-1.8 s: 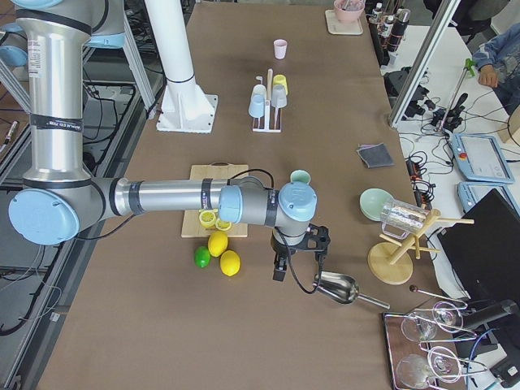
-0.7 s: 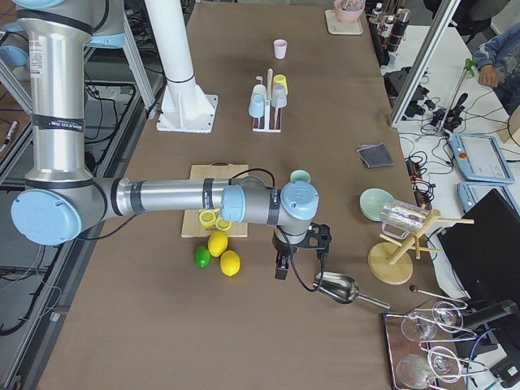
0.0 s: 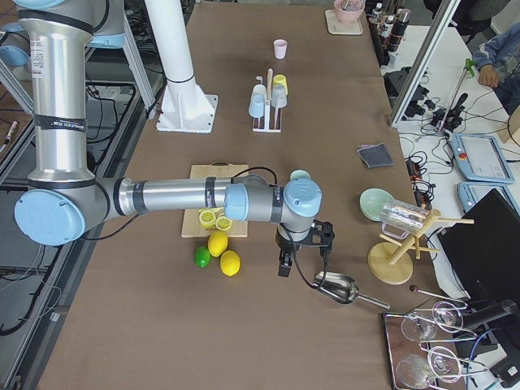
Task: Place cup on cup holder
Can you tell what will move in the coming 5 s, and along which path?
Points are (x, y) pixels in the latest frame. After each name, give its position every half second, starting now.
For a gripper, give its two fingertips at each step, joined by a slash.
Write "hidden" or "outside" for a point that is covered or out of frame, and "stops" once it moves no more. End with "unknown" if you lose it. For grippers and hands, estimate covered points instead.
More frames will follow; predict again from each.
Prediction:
robot's left gripper: outside/(288, 1) outside/(288, 1) outside/(288, 1) outside/(288, 1) outside/(288, 1) outside/(295, 1) outside/(306, 4) outside/(307, 7) (309, 7)/(306, 16) (311, 14)/(308, 22) (312, 19)/(310, 28)
robot's right gripper: (286, 244)/(282, 271) (297, 229)/(298, 254) (302, 203)/(308, 225) (306, 179)/(316, 197) (309, 163)/(322, 177) (313, 158)/(328, 171) (306, 160)/(323, 170) (297, 168)/(315, 177) (293, 173)/(311, 181) (291, 175)/(310, 182) (289, 178)/(309, 185)

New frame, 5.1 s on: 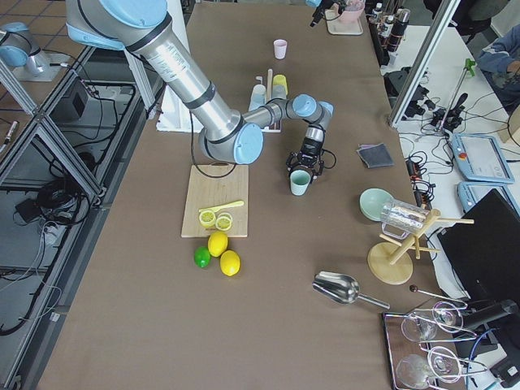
robot's left gripper: (312, 20)/(310, 29) (306, 30)/(305, 39) (302, 35)/(301, 45) (300, 38)/(299, 47) (295, 43)/(294, 52) (290, 46)/(288, 54) (287, 47)/(285, 55) (285, 49)/(283, 57) stops
robot's right gripper: (289, 179)/(309, 185) (288, 183)/(308, 189) (289, 186)/(309, 192) (289, 188)/(309, 195) (288, 191)/(308, 198) (288, 192)/(305, 198) (287, 192)/(303, 196) (293, 193)/(310, 198) (298, 186)/(315, 191) (302, 181)/(319, 185) (299, 178)/(316, 183)

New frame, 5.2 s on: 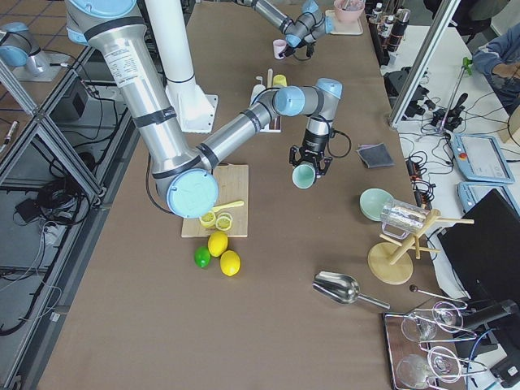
mint green cup: (304, 175) (301, 161) (303, 153) (305, 145) (307, 120) (309, 96) (298, 85) (290, 77) (291, 80) (293, 83) (291, 86)
pink cup: (279, 49) (279, 49) (279, 49) (279, 50) (279, 37) (279, 24) (282, 15) (287, 8) (299, 12) (312, 16) (320, 21)
robot's left gripper: (281, 49)/(279, 57) (280, 49)/(278, 57) (279, 50)/(277, 58) (278, 51)/(276, 58) (277, 43)/(275, 49) (278, 26)/(276, 32) (279, 12)/(276, 18) (291, 10)/(287, 17) (304, 15)/(299, 22) (316, 19)/(310, 26) (329, 21)/(323, 28)
robot's right gripper: (296, 177)/(313, 182) (295, 161)/(312, 168) (298, 163)/(314, 169) (302, 139)/(317, 146) (303, 107)/(317, 115) (308, 83)/(321, 94) (302, 71)/(313, 83) (284, 67)/(294, 79) (292, 69)/(301, 79) (298, 77)/(307, 86) (293, 77)/(302, 87)

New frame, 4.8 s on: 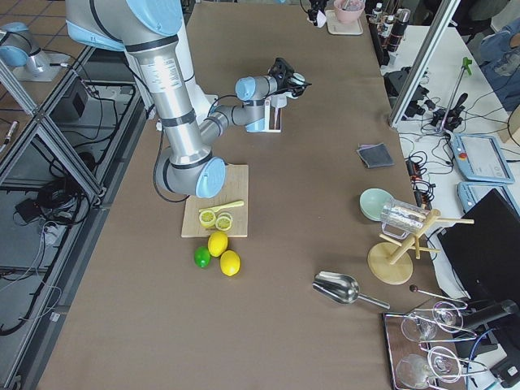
mint green cup: (294, 85) (287, 88) (286, 89) (285, 91) (284, 92) (283, 98) (281, 106) stops
pink cup: (319, 18) (322, 25) (305, 34) (287, 44) (270, 53) (261, 58) (259, 63) (259, 66) hidden hidden hidden
robot's left gripper: (325, 19)/(319, 26) (329, 27)/(322, 32) (323, 33)/(314, 38) (300, 50)/(290, 54) (278, 52)/(267, 56) (270, 60)/(259, 64) (269, 66)/(259, 71) (269, 67)/(259, 72) (270, 68)/(260, 74) (270, 71)/(260, 77) (270, 72)/(260, 78)
robot's right gripper: (296, 77)/(305, 86) (290, 79)/(299, 88) (288, 80)/(297, 90) (289, 81)/(298, 90) (289, 81)/(298, 90) (287, 79)/(299, 91) (286, 79)/(299, 91) (286, 78)/(299, 90) (285, 73)/(298, 85) (282, 65)/(295, 77) (285, 82)/(297, 96)

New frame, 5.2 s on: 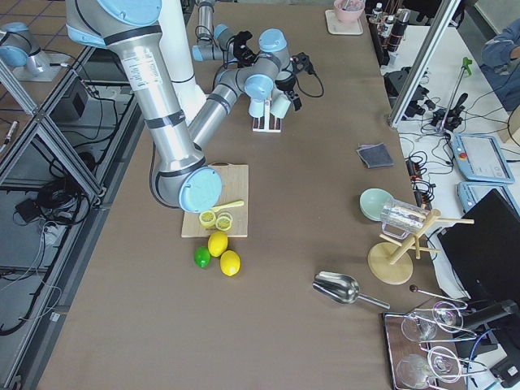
robot's left gripper: (270, 71)/(260, 78) (271, 67)/(258, 76) (284, 54)/(271, 64) (310, 37)/(298, 48) (331, 24)/(321, 36) (317, 27)/(310, 38) (302, 21)/(299, 29) (292, 15)/(292, 22) (287, 2)/(290, 8) outside outside
robot's right gripper: (288, 94)/(298, 109) (301, 130)/(307, 147) (298, 179)/(297, 198) (285, 232)/(278, 257) (269, 269)/(270, 298) (273, 260)/(274, 290) (273, 264)/(272, 293) (271, 264)/(270, 294) (271, 265)/(270, 294) (272, 263)/(271, 293) (273, 260)/(272, 290)

